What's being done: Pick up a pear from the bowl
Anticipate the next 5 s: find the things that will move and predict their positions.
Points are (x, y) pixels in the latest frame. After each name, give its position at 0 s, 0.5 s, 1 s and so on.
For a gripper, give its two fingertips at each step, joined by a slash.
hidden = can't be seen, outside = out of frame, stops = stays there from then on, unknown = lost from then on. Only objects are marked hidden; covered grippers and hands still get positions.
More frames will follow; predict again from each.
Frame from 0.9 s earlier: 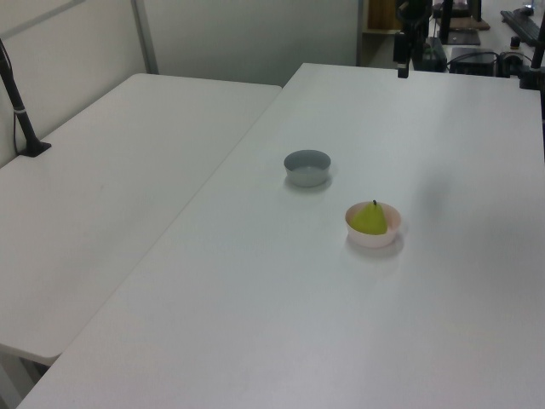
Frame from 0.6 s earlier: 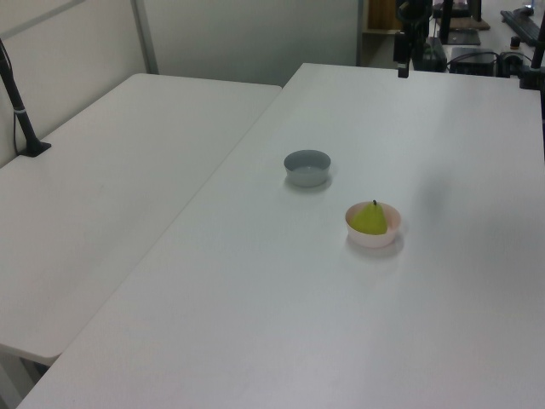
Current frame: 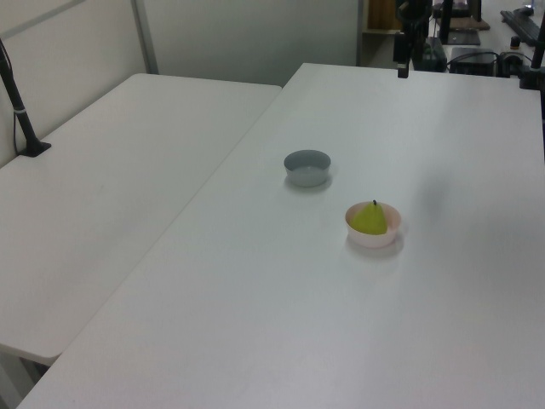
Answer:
green pear: (370, 222) (370, 222) (370, 222) (370, 222) (370, 222) (369, 221) (365, 213) (368, 177) (382, 125) (392, 98) (383, 130)
gripper: (417, 62)/(403, 78) (398, 78)/(391, 96) (383, 112)/(385, 133) (375, 159)/(378, 183) (370, 190)/(373, 216) (368, 209)/(372, 233) (369, 214)/(372, 233) (370, 170)/(372, 188) (384, 122)/(383, 138) (399, 89)/(397, 102) (386, 126)/(384, 140)

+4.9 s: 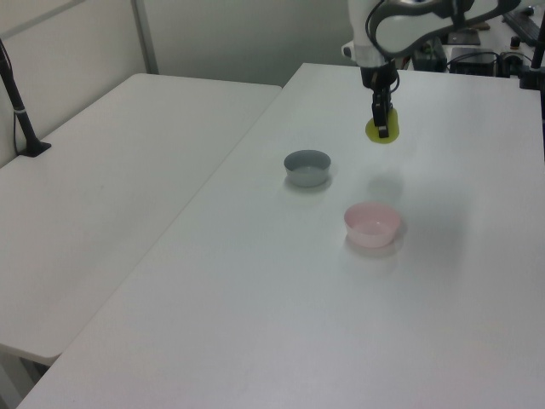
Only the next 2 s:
green pear: (382, 127) (386, 151) (387, 162) stops
gripper: (387, 121)/(385, 135) (389, 146)/(387, 160) (390, 156)/(389, 171) (386, 142)/(384, 162) (395, 80)/(384, 99)

